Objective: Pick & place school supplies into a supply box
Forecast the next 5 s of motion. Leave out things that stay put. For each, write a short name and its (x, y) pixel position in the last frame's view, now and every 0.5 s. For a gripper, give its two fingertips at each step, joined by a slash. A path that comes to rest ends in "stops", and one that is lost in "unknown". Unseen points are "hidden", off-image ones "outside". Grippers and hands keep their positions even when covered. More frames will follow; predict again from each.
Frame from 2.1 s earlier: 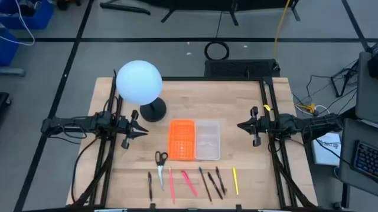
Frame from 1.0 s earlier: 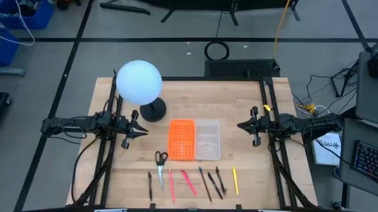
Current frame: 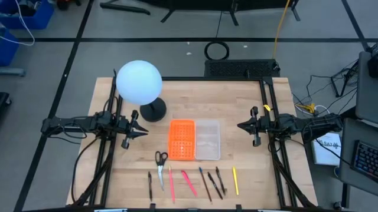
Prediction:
robot's left gripper: (149, 132)/(148, 134) (149, 132)/(148, 134) (149, 132)/(148, 134) (149, 132)/(148, 134) (149, 131)/(148, 134) (148, 131)/(148, 134) (149, 130)/(148, 132) (155, 136)/(155, 137) (160, 147)/(162, 147) (160, 161)/(162, 161) (163, 152)/(166, 153)

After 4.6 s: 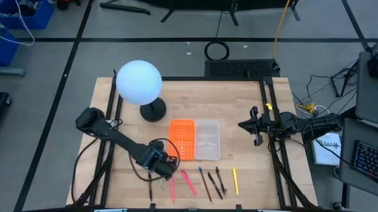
black-handled scissors: (161, 167) (161, 167) (161, 167) (161, 167) (161, 167) (159, 168) (160, 167) (170, 161) (193, 150) (207, 141) (207, 138)
robot's left gripper: (160, 160)/(162, 161) (162, 151)/(166, 153) (159, 155)/(167, 156) (159, 155)/(165, 156) (158, 158)/(164, 159) (160, 156)/(162, 156) (157, 155)/(160, 155) (174, 150)/(176, 150) (197, 135)/(200, 136) (210, 128)/(212, 129) (208, 125)/(210, 126)

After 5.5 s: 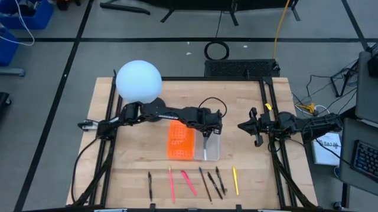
black-handled scissors: (206, 138) (205, 139) (203, 139) (201, 139) (198, 140) (198, 140) (199, 140) (200, 140) (204, 140) stops
robot's left gripper: (207, 128)/(209, 128) (207, 129)/(209, 130) (201, 129)/(203, 129) (201, 129)/(205, 130) (202, 126)/(211, 128) (195, 136)/(197, 137) (183, 147)/(183, 147) (190, 150)/(190, 150) (193, 152)/(193, 152) (192, 137)/(193, 137) (167, 127)/(168, 128)

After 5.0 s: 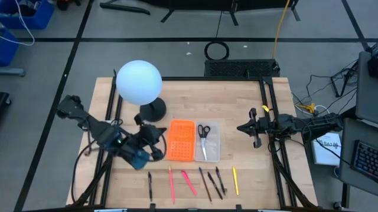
robot's left gripper: (167, 127)/(168, 128) (167, 122)/(167, 122) (157, 126)/(157, 126) (149, 134)/(149, 134) (151, 136)/(151, 136) (150, 122)/(150, 122) stops
robot's right gripper: (236, 128)/(236, 128) (237, 128)/(237, 128) (239, 126)/(239, 126) (241, 117)/(241, 117) (239, 120)/(239, 120) (233, 128)/(233, 128) (216, 159)/(216, 159) (225, 187)/(225, 187) (229, 186)/(233, 185) (232, 184)/(239, 183) (234, 185)/(240, 183)

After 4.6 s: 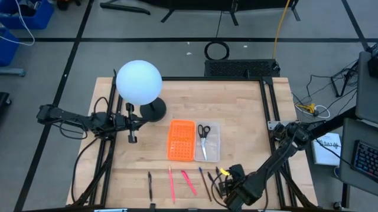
yellow pen: hidden hidden hidden hidden hidden (231, 167) (220, 153) (209, 140) stops
robot's right gripper: (232, 185)/(239, 183) (235, 185)/(241, 184) (236, 184)/(242, 183) (241, 184)/(242, 183) (236, 180)/(237, 179) (233, 177)/(233, 177) (220, 156)/(221, 155) (204, 141)/(204, 141) (209, 145)/(209, 145) (205, 146)/(205, 146) (203, 147)/(205, 147)

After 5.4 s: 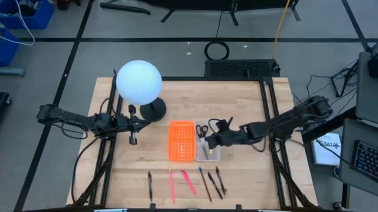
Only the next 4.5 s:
robot's left gripper: (151, 122)/(151, 123) (150, 120)/(150, 121) (151, 123)/(151, 123) (152, 122)/(152, 123) (153, 120)/(153, 120) (153, 127)/(153, 127) (140, 166)/(140, 166) (145, 190)/(147, 191) (146, 194)/(155, 197) (148, 191)/(155, 194)
robot's right gripper: (203, 138)/(205, 138) (216, 136)/(216, 136) (223, 129)/(223, 129) (236, 126)/(236, 126) (237, 134)/(237, 134) (238, 138)/(238, 138) (240, 143)/(240, 143) stops

